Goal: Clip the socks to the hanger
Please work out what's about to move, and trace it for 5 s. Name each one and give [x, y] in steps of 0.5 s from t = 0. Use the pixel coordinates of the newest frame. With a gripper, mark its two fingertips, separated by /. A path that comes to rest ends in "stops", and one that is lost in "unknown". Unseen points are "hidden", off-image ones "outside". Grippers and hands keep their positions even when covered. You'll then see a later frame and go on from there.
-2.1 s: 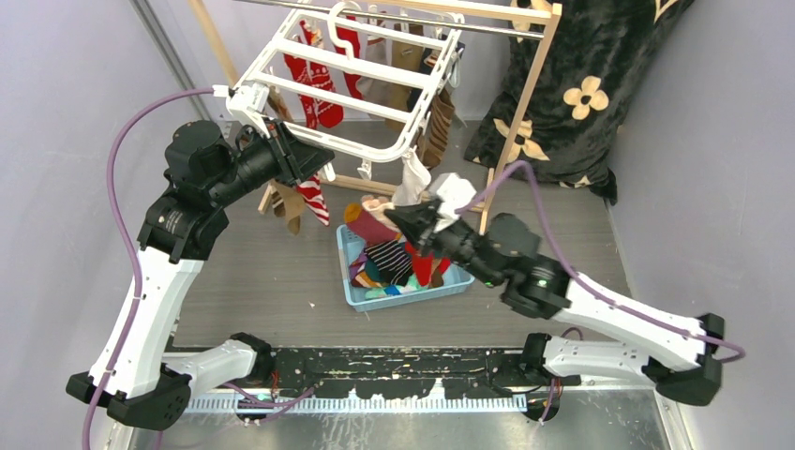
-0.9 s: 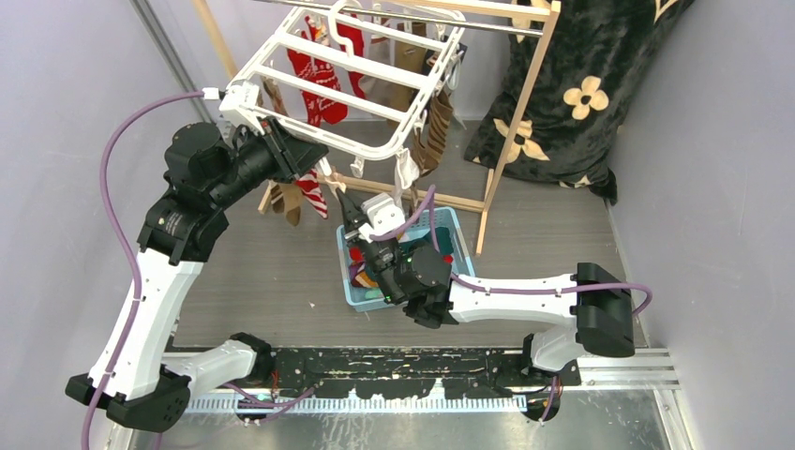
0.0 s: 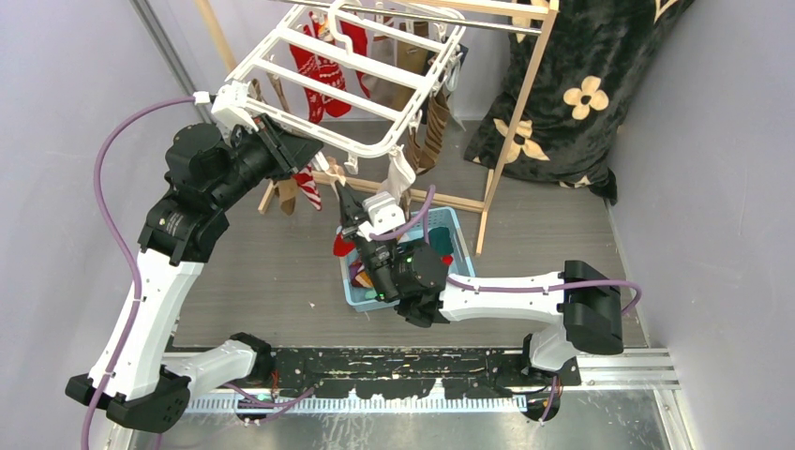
red sock with beige cuff: [342, 215] [340, 211] [338, 212] [338, 172] [349, 191] [350, 198] [355, 184] [357, 175] [342, 186] [330, 197] [325, 197]
robot's left gripper: [315, 143]/[320, 142] [314, 143]/[319, 141] [313, 142]/[318, 141] [300, 150]/[313, 147] [297, 153]/[311, 150] [296, 153]/[310, 151] [297, 154]/[311, 152] [298, 171]/[313, 173] [315, 186]/[328, 199] [342, 159]/[356, 164] [343, 155]/[354, 159]
robot's right gripper: [338, 180]/[338, 180] [329, 178]/[329, 178] [327, 175]/[327, 175] [331, 198]/[363, 179] [378, 169]/[405, 154] [370, 160]/[395, 147] [379, 144]/[390, 140] [381, 148]/[390, 144] [352, 171]/[359, 165] [334, 181]/[341, 175] [333, 180]/[339, 174]

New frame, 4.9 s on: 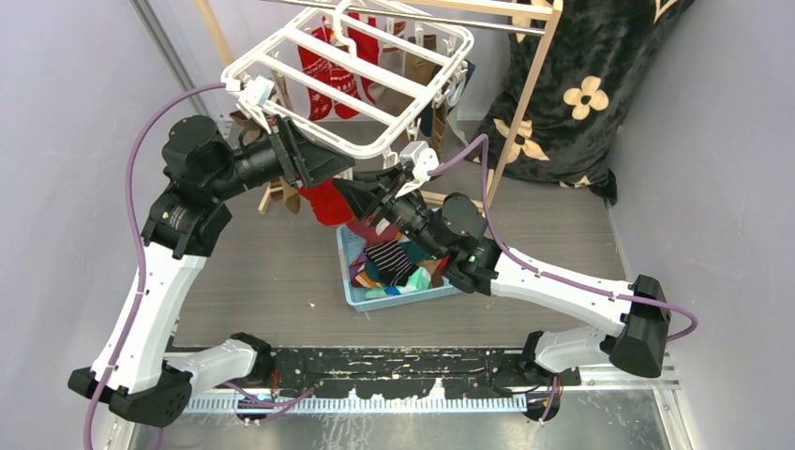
mint green sock: [402, 285] [402, 285] [402, 285] [402, 285] [402, 285] [402, 286] [401, 286] [410, 271] [412, 255] [408, 253] [406, 267]
robot's left gripper: [343, 153]/[353, 157] [344, 160]/[354, 164] [344, 157]/[347, 158] [335, 151]/[339, 152] stops
robot's right gripper: [333, 180]/[339, 174] [330, 181]/[336, 175] [324, 187]/[341, 172] [387, 216]/[421, 198] [407, 256]/[432, 250] [412, 281]/[429, 282] [410, 278]/[413, 278] [423, 252]/[423, 252] [427, 245]/[428, 245] [428, 251]/[428, 251] [411, 257]/[411, 257]

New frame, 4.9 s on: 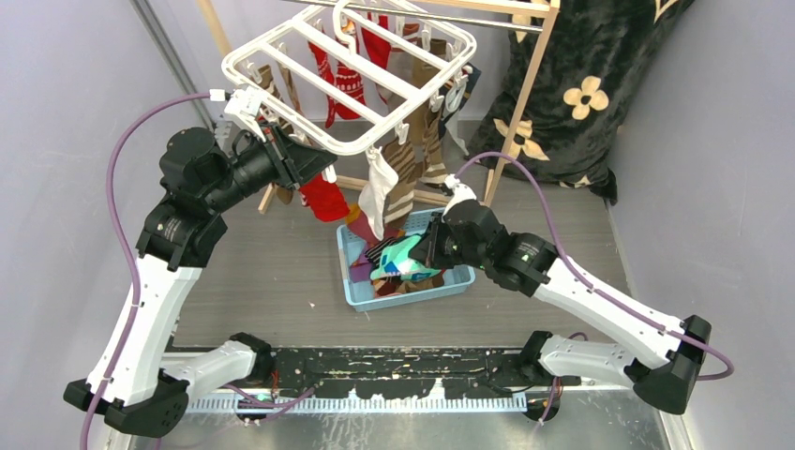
mint green sock: [405, 260] [410, 280] [416, 280] [432, 275] [435, 273] [436, 271] [408, 252] [384, 234] [377, 227] [369, 223] [360, 219]
robot's right gripper: [412, 253]/[412, 253] [440, 283]/[443, 283] [422, 293]/[447, 271] [399, 317]/[407, 286] [399, 297]/[402, 287] [403, 284]/[403, 282] [381, 235]/[382, 234] [361, 197]/[362, 196] [352, 184]/[353, 184] [344, 191]/[346, 190] [339, 193]/[340, 192]

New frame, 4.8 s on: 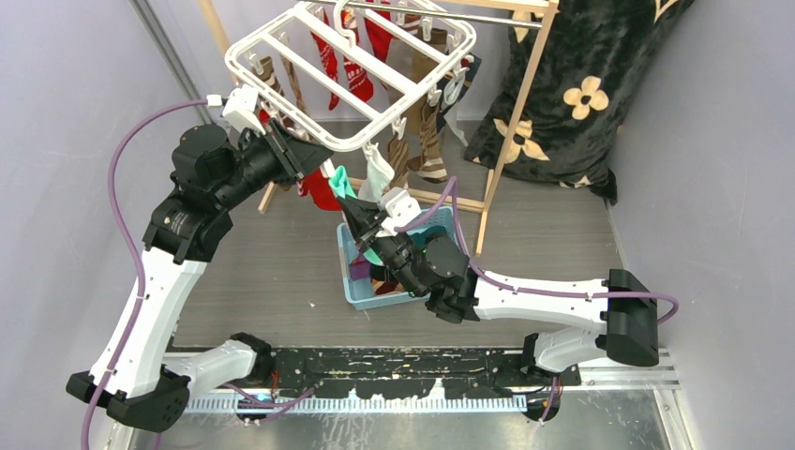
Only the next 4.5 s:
red sock with beige cuff: [318, 185] [319, 189] [318, 184] [319, 188] [322, 185] [330, 183] [327, 185] [332, 186] [341, 187] [350, 189]
robot's left gripper: [324, 149]/[328, 148] [323, 149]/[327, 148] [322, 150]/[326, 149] [322, 152]/[326, 151] [305, 162]/[333, 156] [253, 184]/[291, 186] [245, 242]/[277, 235] [254, 240]/[284, 234] [272, 224]/[303, 225] [267, 219]/[299, 219]
robot's right gripper: [339, 196]/[340, 195] [339, 193]/[340, 192] [336, 189]/[337, 188] [334, 184]/[335, 183] [319, 194]/[347, 174] [415, 175]/[462, 163] [538, 204]/[574, 225] [535, 217]/[568, 234] [521, 217]/[553, 231] [519, 214]/[550, 227]

